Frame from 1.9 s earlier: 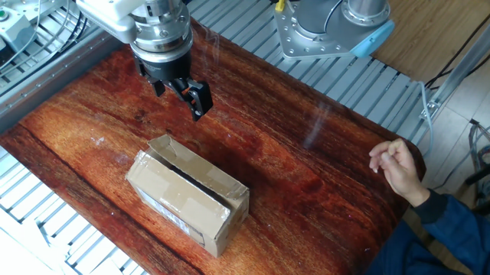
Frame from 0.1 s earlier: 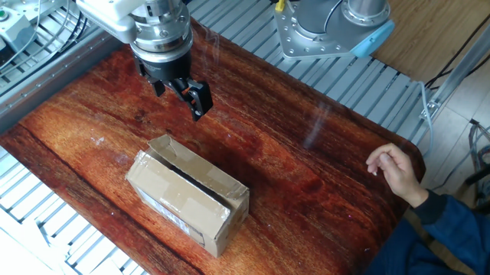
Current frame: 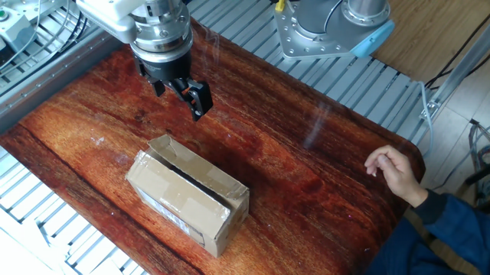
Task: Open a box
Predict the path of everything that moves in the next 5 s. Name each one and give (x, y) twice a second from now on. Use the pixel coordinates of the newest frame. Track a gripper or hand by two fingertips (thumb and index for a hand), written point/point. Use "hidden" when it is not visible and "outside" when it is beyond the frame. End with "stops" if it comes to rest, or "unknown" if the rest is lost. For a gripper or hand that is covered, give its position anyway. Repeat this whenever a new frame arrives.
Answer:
human hand on the left: outside outside outside (431, 243)/(403, 240) (345, 234)/(322, 223) (342, 272)/(328, 260) outside outside outside outside outside
gripper: (196, 113)/(163, 91) (196, 113)/(163, 91) (196, 113)/(163, 91) (194, 96)/(194, 95) (204, 87)/(203, 87) (205, 86)/(205, 86) (203, 87)/(203, 87) (192, 98)/(191, 98) (190, 118)/(190, 118) (191, 123)/(191, 123) (183, 137)/(183, 137)

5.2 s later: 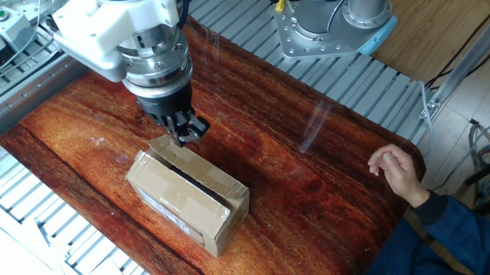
gripper: (182, 138)/(182, 138) (183, 134)/(183, 134) (182, 160)/(182, 160) (181, 180)/(181, 180) (179, 190)/(178, 190) (181, 187)/(181, 187) (185, 184)/(184, 184) (190, 173)/(190, 173) (196, 158)/(196, 157) (202, 138)/(202, 138) (203, 137)/(203, 137)

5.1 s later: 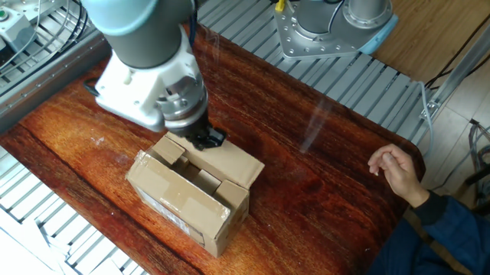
gripper: (202, 141)/(201, 141) (198, 149)/(198, 149) (200, 140)/(200, 140) (201, 149)/(200, 149) (197, 164)/(196, 164) (191, 177)/(191, 176) (183, 185)/(183, 185) (174, 196)/(173, 196) (166, 212)/(166, 212) (167, 225)/(167, 225) (181, 233)/(181, 233)

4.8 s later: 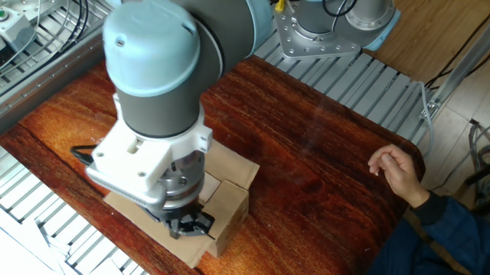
brown cardboard box: (188, 196) (188, 196) (188, 196) (188, 196) (188, 196) (188, 196) (186, 194) (178, 192) (174, 190) stops
gripper: (176, 231)/(175, 230) (182, 232)/(182, 232) (166, 216)/(166, 216) (175, 205)/(174, 205) (177, 189)/(176, 188) (179, 178)/(178, 177) (174, 179)/(174, 179) (160, 172)/(159, 172) (152, 157)/(151, 157) (141, 139)/(140, 139) (134, 140)/(134, 140)

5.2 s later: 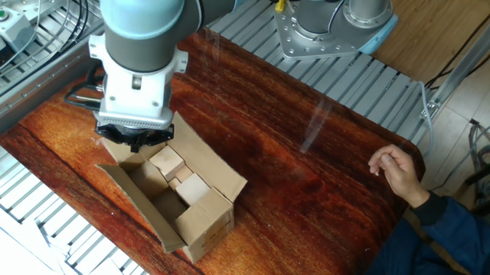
gripper: (135, 145)/(135, 145) (136, 149)/(135, 149) (151, 147)/(151, 147) (176, 167)/(175, 167) (193, 184)/(193, 184) (206, 195)/(206, 195) (218, 198)/(217, 198) (209, 193)/(208, 193) (209, 194)/(208, 194) (216, 195)/(216, 195) (214, 187)/(213, 186)

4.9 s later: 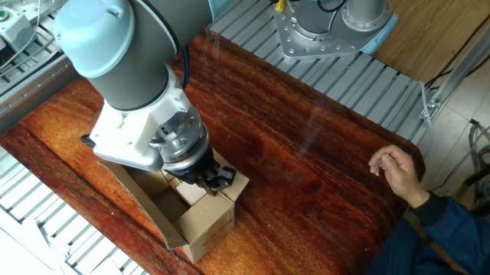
gripper: (215, 188)/(214, 188) (208, 180)/(208, 180) (203, 181)/(202, 180) (199, 179)/(198, 179) (195, 181)/(194, 180) (195, 191)/(195, 191) (200, 198)/(200, 198) (207, 199)/(206, 199) (209, 197)/(208, 197) (201, 193)/(200, 193) (196, 194)/(196, 194)

